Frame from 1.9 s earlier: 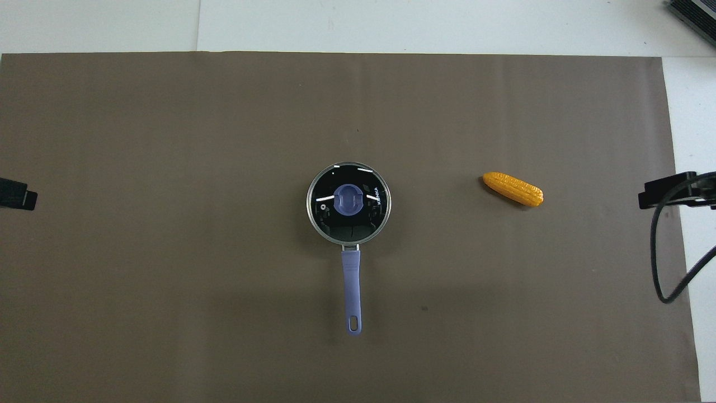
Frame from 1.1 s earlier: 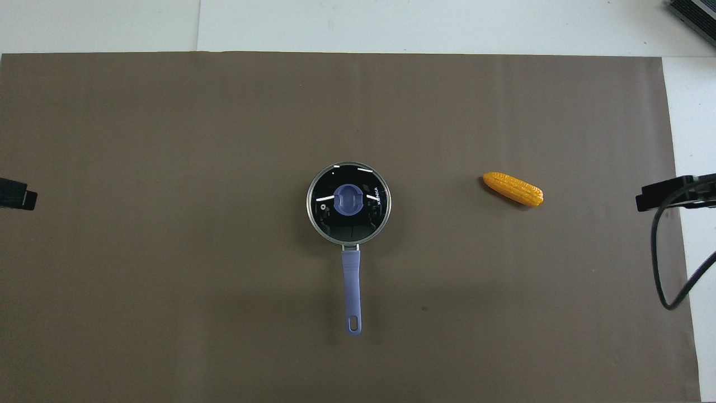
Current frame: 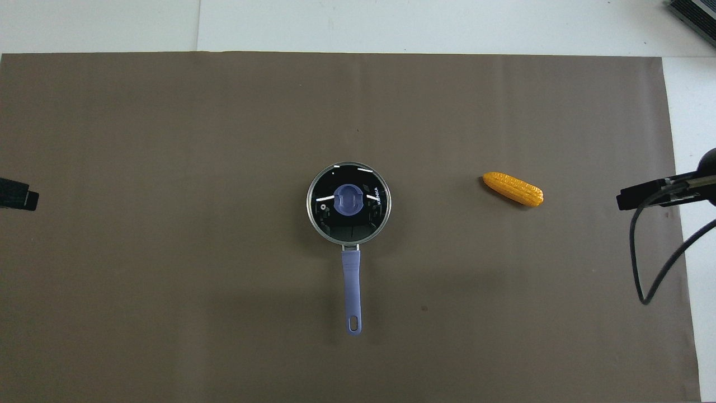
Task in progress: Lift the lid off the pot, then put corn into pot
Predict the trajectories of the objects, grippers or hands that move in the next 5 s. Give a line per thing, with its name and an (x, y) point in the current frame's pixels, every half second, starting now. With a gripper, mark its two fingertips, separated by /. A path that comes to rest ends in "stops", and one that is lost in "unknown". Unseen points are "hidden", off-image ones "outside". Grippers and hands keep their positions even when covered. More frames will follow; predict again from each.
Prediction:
glass lid with blue knob: (349, 203) (349, 203) (349, 203) (349, 203) (349, 203) (349, 203) (349, 203) (349, 202) (337, 196) (285, 186) (246, 181)
yellow corn cob: (514, 189) (514, 189) (514, 189) (514, 189) (514, 189) (516, 184) (527, 173) (541, 169) (532, 175) (484, 186) (448, 190)
robot's left gripper: (28, 202)/outside (91, 198)/(19, 186) (239, 200)/(178, 190) (338, 205)/(286, 200) (374, 206)/(328, 204) (369, 199)/(326, 198) (361, 199)/(333, 199) (359, 198)/(331, 197) (355, 194)/(326, 192) (300, 176)/(270, 175) (219, 172)/(191, 169)
robot's right gripper: (674, 184)/(616, 197) (590, 153)/(547, 174) (541, 157)/(515, 188) (526, 178)/(510, 211) (524, 179)/(508, 211) (517, 183)/(509, 197) (534, 162)/(520, 173) (549, 171)/(531, 176) (531, 180)/(512, 184) (485, 191)/(465, 193) (429, 199)/(410, 199)

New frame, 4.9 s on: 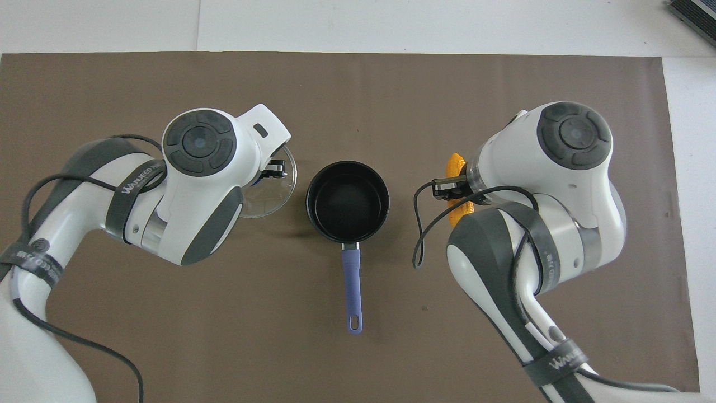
glass lid with blue knob: (258, 179) (163, 192) (144, 197) (145, 200) stops
yellow corn cob: (460, 189) (364, 194) (341, 197) (342, 202) stops
robot's left gripper: (230, 169)/(201, 167) (159, 190)/(132, 184) (142, 193)/(116, 187) (148, 197)/(122, 190) (149, 199)/(124, 193) (151, 199)/(120, 191) (138, 182)/(95, 171) (63, 165)/(3, 150) (16, 175)/outside (3, 185)/outside (19, 190)/outside
robot's right gripper: (438, 197)/(418, 197) (371, 189)/(352, 187) (347, 192)/(330, 191) (356, 203)/(339, 202) (356, 210)/(339, 209) (358, 212)/(341, 211) (351, 204)/(334, 202) (353, 209)/(335, 208) (362, 205)/(321, 203) (403, 184)/(358, 178) (506, 158)/(456, 145)

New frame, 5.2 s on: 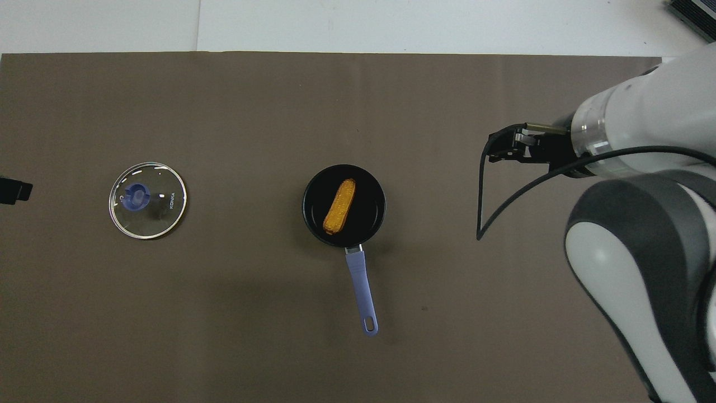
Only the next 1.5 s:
robot's left gripper: (17, 190)/outside (14, 188)/outside (20, 189)/outside (23, 204)/outside
robot's right gripper: (556, 169)/(500, 158) (613, 216)/(555, 215) (674, 226)/(618, 218) (702, 204)/(641, 197)

